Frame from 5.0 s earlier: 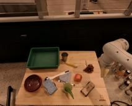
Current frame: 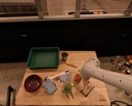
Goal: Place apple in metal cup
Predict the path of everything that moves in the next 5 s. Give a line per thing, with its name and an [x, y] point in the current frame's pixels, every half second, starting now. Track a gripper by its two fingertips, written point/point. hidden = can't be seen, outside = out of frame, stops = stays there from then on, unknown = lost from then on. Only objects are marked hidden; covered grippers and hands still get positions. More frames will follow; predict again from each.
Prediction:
red apple: [78, 78] [78, 78] [78, 78] [78, 78] [78, 78] [78, 78] [77, 78] [78, 77] [78, 76] [78, 75] [78, 74]
robot's right gripper: [84, 86]/[79, 72] [84, 86]/[78, 72] [83, 86]/[78, 73] [83, 86]/[78, 73] [84, 86]/[78, 73] [83, 86]/[77, 73] [81, 85]/[75, 75] [79, 82]/[77, 78] [79, 79]/[79, 79] [79, 77]/[78, 76] [77, 75]/[76, 73]

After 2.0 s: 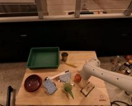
red apple: [78, 78] [78, 78] [77, 78] [78, 77] [78, 76] [78, 75] [78, 74] [78, 72] [77, 70] [77, 68] [76, 66]
robot's right gripper: [84, 86]/[78, 73] [83, 86]/[77, 73] [81, 85]/[75, 75] [79, 82]/[77, 78] [79, 79]/[79, 79] [79, 77]/[78, 76] [77, 75]/[76, 73] [77, 75]/[75, 70] [79, 77]/[73, 66] [77, 72]/[74, 67] [76, 68]/[76, 67]

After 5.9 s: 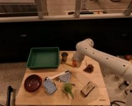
red apple: [75, 63] [75, 62] [74, 61] [74, 60] [73, 60] [73, 59] [72, 58] [72, 57] [72, 56] [71, 55] [69, 53]
robot's right gripper: [74, 64]/[74, 64] [73, 63]/[72, 62] [73, 62]/[72, 62] [72, 62]/[71, 61] [72, 61]/[71, 60] [72, 60]/[71, 59] [71, 59]/[70, 58] [71, 58]/[70, 58] [70, 58]/[69, 57] [69, 56]/[69, 55] [68, 55]/[67, 54]

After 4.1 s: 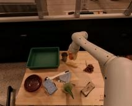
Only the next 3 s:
red apple: [72, 56] [71, 54] [69, 53] [67, 52] [66, 52] [65, 52] [65, 52]
robot's right gripper: [70, 57]/[69, 57] [69, 56]/[69, 55] [68, 54]/[67, 54] [66, 54]/[65, 53] [65, 53]/[64, 53] stops

